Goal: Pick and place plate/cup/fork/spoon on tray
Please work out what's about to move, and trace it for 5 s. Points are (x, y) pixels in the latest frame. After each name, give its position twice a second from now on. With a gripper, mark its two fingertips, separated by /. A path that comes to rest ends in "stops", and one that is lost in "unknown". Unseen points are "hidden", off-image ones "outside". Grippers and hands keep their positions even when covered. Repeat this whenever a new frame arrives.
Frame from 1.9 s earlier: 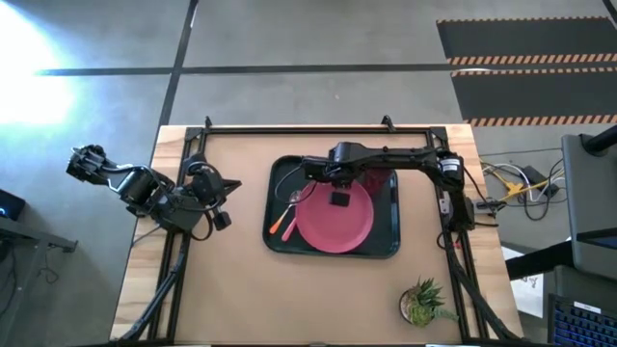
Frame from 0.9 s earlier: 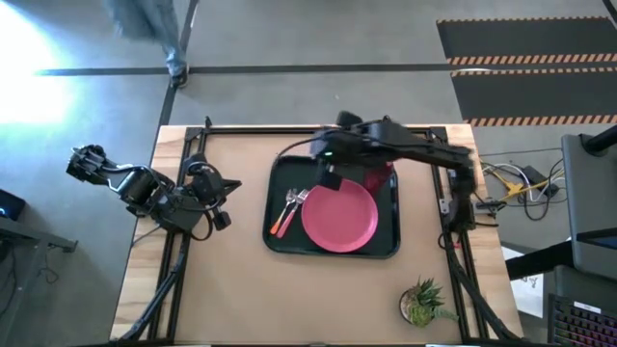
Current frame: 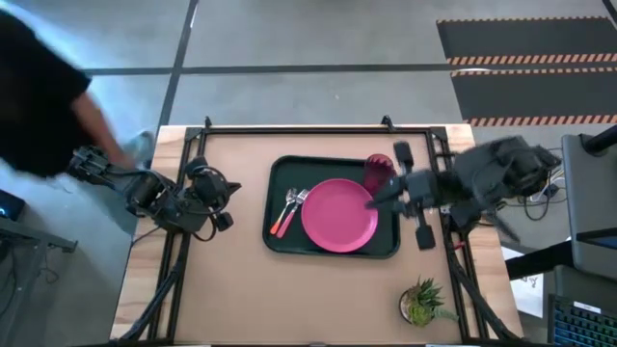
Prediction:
left gripper: (241, 186)/(240, 183) (241, 187)/(241, 184) (241, 187)/(241, 184) (241, 187)/(241, 184) (241, 187)/(241, 184) (241, 187)/(241, 184) (252, 194)/(253, 191) (271, 205)/(272, 202) (289, 216)/(291, 213) (287, 212)/(293, 210) (286, 210)/(295, 208)
right gripper: (365, 207)/(365, 203) (383, 209)/(383, 204) (396, 208)/(396, 204) (410, 206)/(410, 202) (430, 200)/(430, 197) stops

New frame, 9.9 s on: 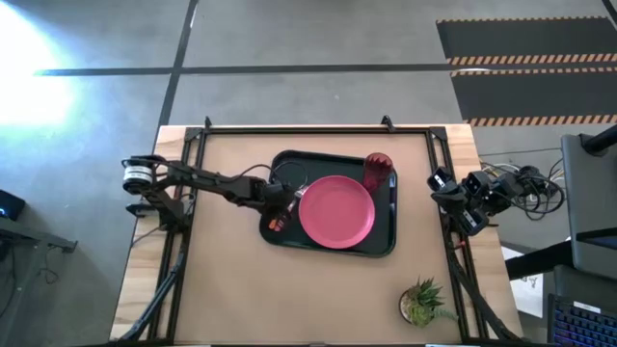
pink plate: (336, 212) (336, 212) (336, 212) (340, 213) (345, 214) stops
left gripper: (284, 213)/(294, 211) (286, 214)/(296, 212) (288, 214)/(298, 212) (292, 213)/(303, 212) (296, 212)/(309, 212) (295, 211)/(311, 212) (293, 210)/(308, 212) stops

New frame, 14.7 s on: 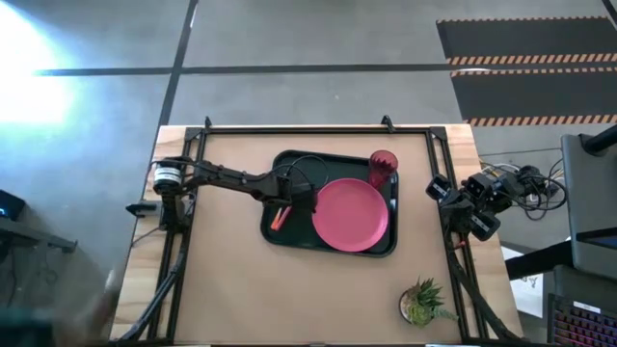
left gripper: (289, 203)/(298, 204) (289, 204)/(298, 205) (292, 207)/(299, 208) (292, 209)/(298, 210) (295, 211)/(300, 212) (296, 212)/(301, 213) (296, 212)/(301, 213) (298, 213)/(302, 214) (295, 212)/(300, 213) (288, 212)/(293, 213) (281, 213)/(286, 214)

